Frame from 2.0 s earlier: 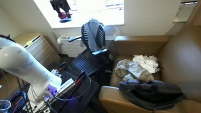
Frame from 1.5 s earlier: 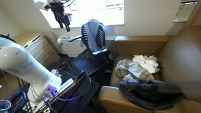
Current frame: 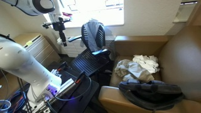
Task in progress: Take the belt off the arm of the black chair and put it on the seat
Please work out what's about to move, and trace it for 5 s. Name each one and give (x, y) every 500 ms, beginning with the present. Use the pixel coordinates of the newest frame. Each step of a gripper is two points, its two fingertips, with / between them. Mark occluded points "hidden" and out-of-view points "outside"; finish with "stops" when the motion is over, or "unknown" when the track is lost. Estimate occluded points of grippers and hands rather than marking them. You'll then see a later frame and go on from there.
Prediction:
gripper: (66, 46)/(65, 43) (81, 51)/(82, 46) (83, 50)/(85, 45) (96, 58)/(101, 51) (101, 56)/(104, 49) (103, 57)/(105, 51) (105, 54)/(109, 48) (106, 53)/(111, 48) (109, 56)/(112, 50) (110, 59)/(113, 55) (110, 56)/(114, 51)

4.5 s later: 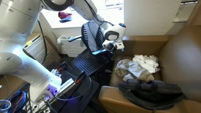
brown leather belt: (106, 54) (106, 54) (107, 55) (107, 55) (113, 57) (118, 57) (118, 46) (115, 39) (114, 20) (84, 17) (87, 27)
gripper: (110, 60)/(113, 55) (110, 56)/(114, 51) (109, 56)/(113, 50) (110, 55)/(112, 52) (114, 54)/(116, 53) (123, 47)/(123, 46) (117, 30)/(117, 30) (114, 30)/(114, 29) outside outside (82, 5)/(82, 5)

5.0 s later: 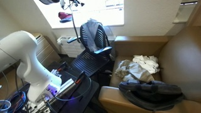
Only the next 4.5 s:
brown leather belt: (87, 27) (93, 33) (85, 28) (84, 28) (79, 31) (77, 34) (67, 42) (65, 50) (74, 52) (84, 51)
gripper: (82, 5)/(82, 5) (87, 19)/(87, 19) (77, 14)/(77, 14) (74, 14)/(74, 14) (66, 23)/(66, 22) (64, 26)/(64, 26) (57, 36)/(57, 36) (58, 38)/(58, 38) (68, 41)/(68, 41) (77, 40)/(77, 40)

